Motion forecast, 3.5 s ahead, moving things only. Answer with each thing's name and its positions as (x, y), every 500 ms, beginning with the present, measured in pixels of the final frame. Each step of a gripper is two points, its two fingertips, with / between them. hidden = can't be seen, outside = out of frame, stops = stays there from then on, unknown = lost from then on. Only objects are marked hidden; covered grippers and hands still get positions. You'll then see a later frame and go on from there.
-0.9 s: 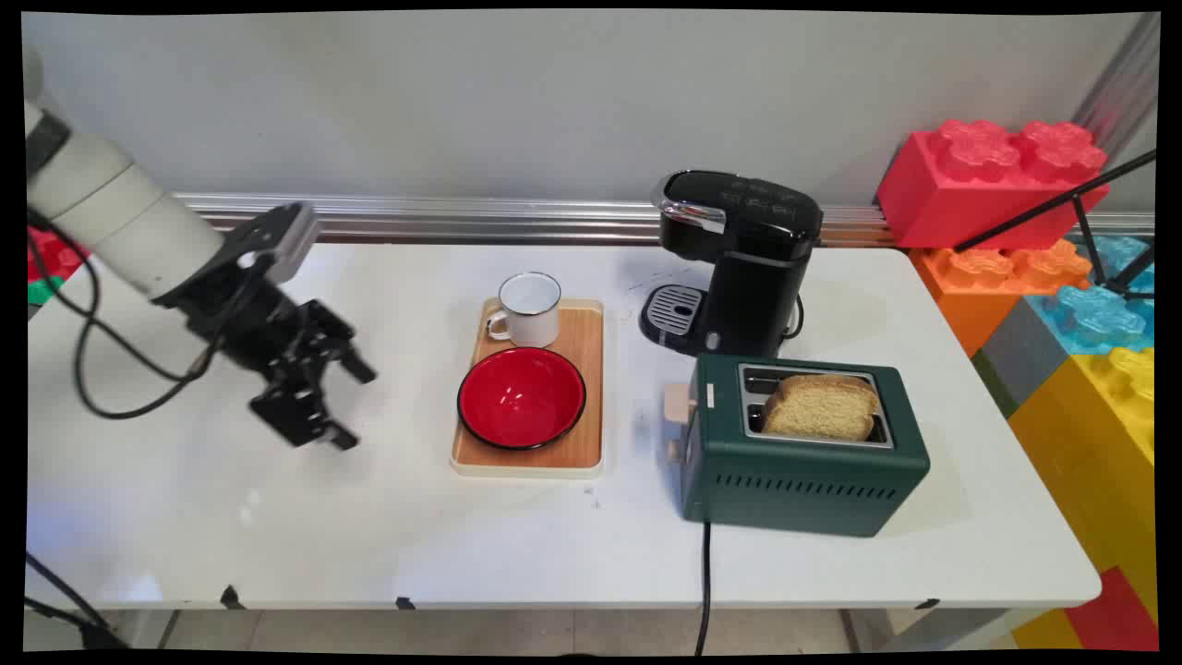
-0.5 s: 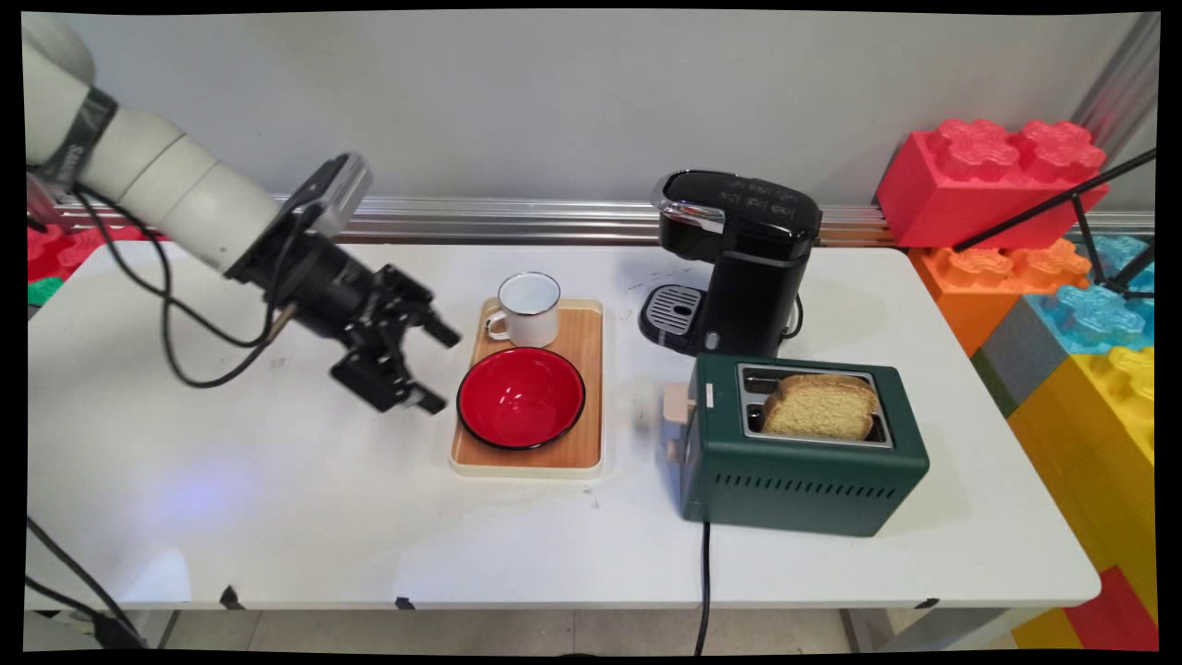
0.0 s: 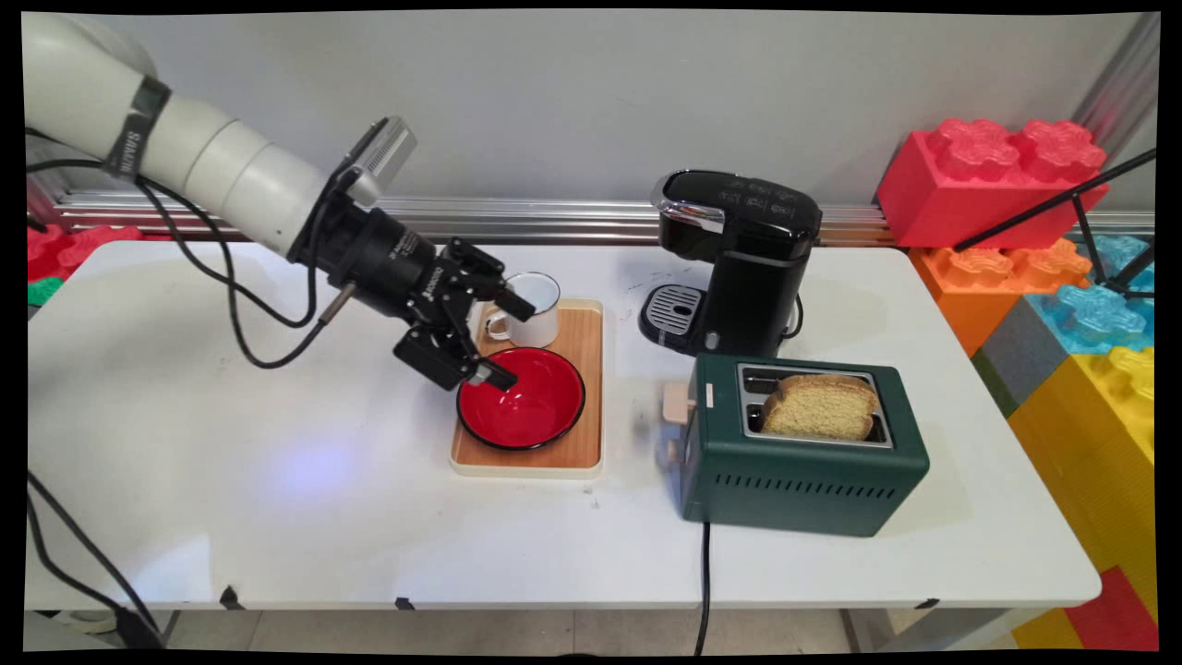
black robot gripper: (530, 314)/(512, 384) (558, 337)/(546, 374) (591, 348)/(582, 368) (627, 360)/(620, 369) (669, 375)/(661, 384) (684, 387)/(677, 397) (684, 395)/(676, 404) (680, 405)/(672, 414)

